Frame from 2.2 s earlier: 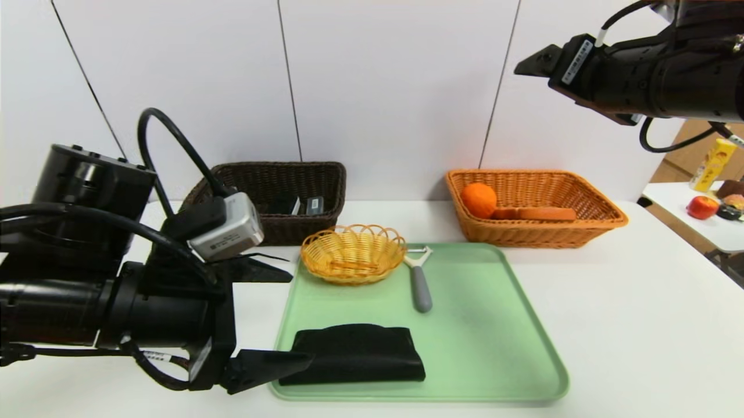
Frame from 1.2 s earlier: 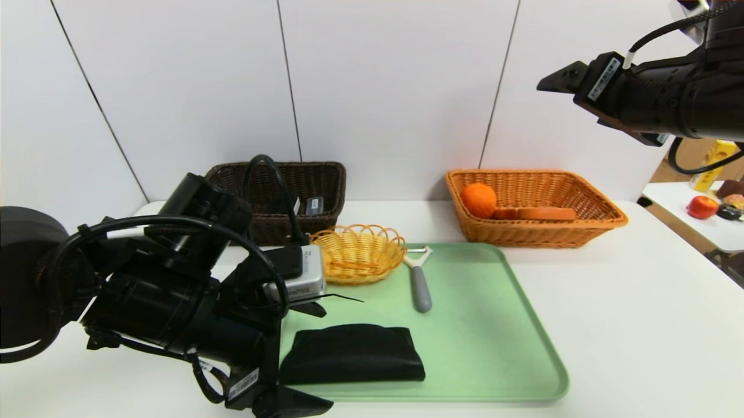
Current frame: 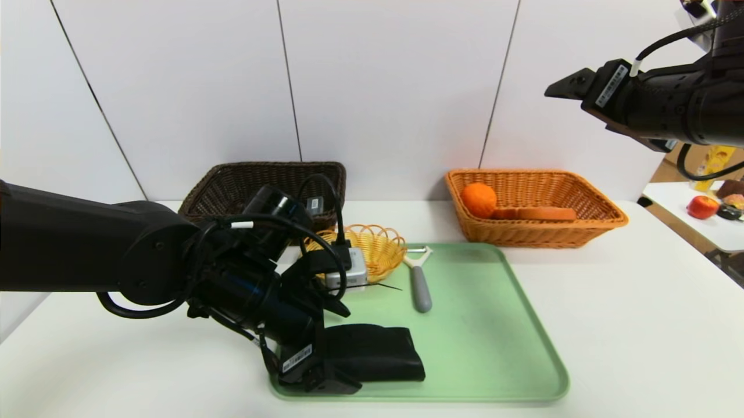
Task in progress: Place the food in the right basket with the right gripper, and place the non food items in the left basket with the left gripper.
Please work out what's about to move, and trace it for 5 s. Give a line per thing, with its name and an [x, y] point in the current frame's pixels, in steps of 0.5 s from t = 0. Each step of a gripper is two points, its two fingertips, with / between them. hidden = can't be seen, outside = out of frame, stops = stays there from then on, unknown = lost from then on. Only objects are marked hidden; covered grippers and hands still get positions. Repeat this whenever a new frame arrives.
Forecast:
black glasses case: [352, 355] [352, 355] [352, 355] [352, 355] [352, 355] [354, 356] [359, 351] [366, 341] [372, 286] [342, 180] [291, 154]
robot's left gripper: [345, 316]/[355, 382] [349, 321]/[359, 387] [350, 324]/[361, 389] [354, 327]/[364, 393] [358, 328]/[368, 394] [361, 338]/[367, 373] [364, 341]/[368, 369] [374, 320]/[378, 338] [377, 274]/[386, 287] [327, 159]/[337, 160] [279, 151]/[287, 151]
robot's right gripper: [555, 95]/[611, 125] [556, 99]/[612, 129] [560, 101]/[616, 131] [562, 99]/[619, 131] [565, 97]/[621, 129] [562, 101]/[618, 132] [561, 101]/[617, 133] [565, 101]/[620, 133] [567, 106]/[622, 137] [561, 109]/[613, 140] [563, 104]/[613, 137]

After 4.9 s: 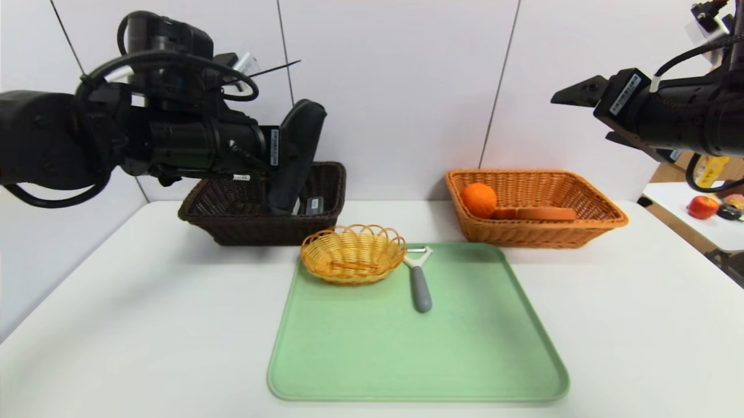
black glasses case: [295, 156] [277, 151] [252, 153] [245, 171] [239, 183] [228, 189] [228, 189] hidden [228, 189] stops
robot's left gripper: [284, 150]/[293, 150] [267, 145]/[275, 144] [242, 152]/[249, 151] [229, 160]/[243, 159] [216, 149]/[248, 146] [265, 152]/[314, 142] [347, 234]/[413, 226] [396, 285]/[467, 289] [408, 288]/[474, 291] [406, 287]/[467, 290] [403, 288]/[461, 292]
robot's right gripper: [561, 102]/[612, 135] [562, 115]/[612, 149] [560, 116]/[609, 149] [558, 115]/[607, 148] [558, 116]/[607, 149] [557, 120]/[606, 152] [555, 130]/[603, 165] [560, 138]/[603, 174] [571, 143]/[615, 180] [579, 146]/[622, 184] [582, 149]/[624, 187]

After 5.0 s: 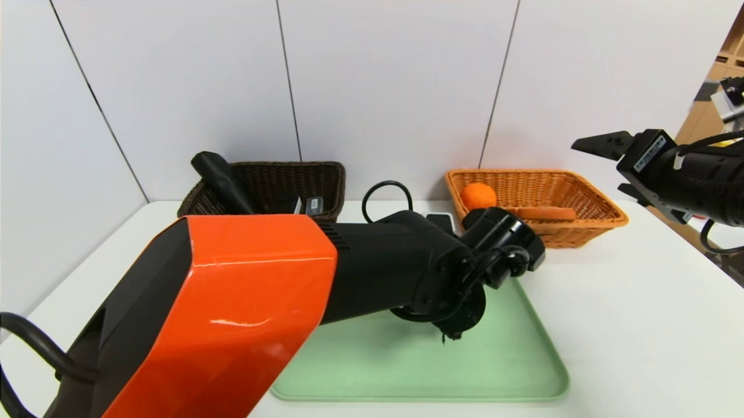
gray-handled peeler: hidden hidden hidden hidden hidden hidden hidden [294, 135] [275, 166] [271, 177] [268, 185]
robot's left gripper: [403, 288]/[461, 292] [397, 285]/[453, 289] [398, 285]/[451, 290] [419, 285]/[430, 286] [421, 284]/[429, 285] [448, 278]/[458, 278] [403, 177]/[415, 176] [282, 143]/[290, 140] [266, 170]/[274, 168] [264, 181]/[270, 179] [264, 183]/[270, 181]
robot's right gripper: [582, 149]/[624, 187] [581, 149]/[624, 187] [581, 149]/[623, 187] [579, 149]/[621, 186] [578, 150]/[620, 187] [579, 151]/[621, 189] [582, 147]/[623, 184] [578, 143]/[617, 180] [577, 132]/[615, 169] [578, 130]/[617, 167] [581, 127]/[620, 165]

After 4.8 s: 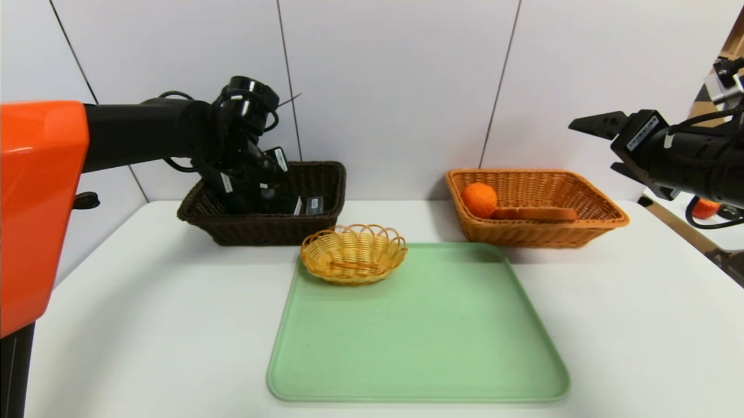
gray-handled peeler: [270, 181] [265, 191] [261, 202] stops
robot's left gripper: [264, 182]/[271, 179] [265, 184]/[271, 182] [259, 188]/[278, 181] [239, 166]/[277, 151] [121, 100]/[192, 108] outside outside outside outside outside outside
robot's right gripper: [579, 129]/[618, 166] [583, 126]/[621, 164] [586, 123]/[625, 161] [593, 119]/[635, 155] [645, 174]/[713, 183] [736, 247]/outside outside outside outside outside outside

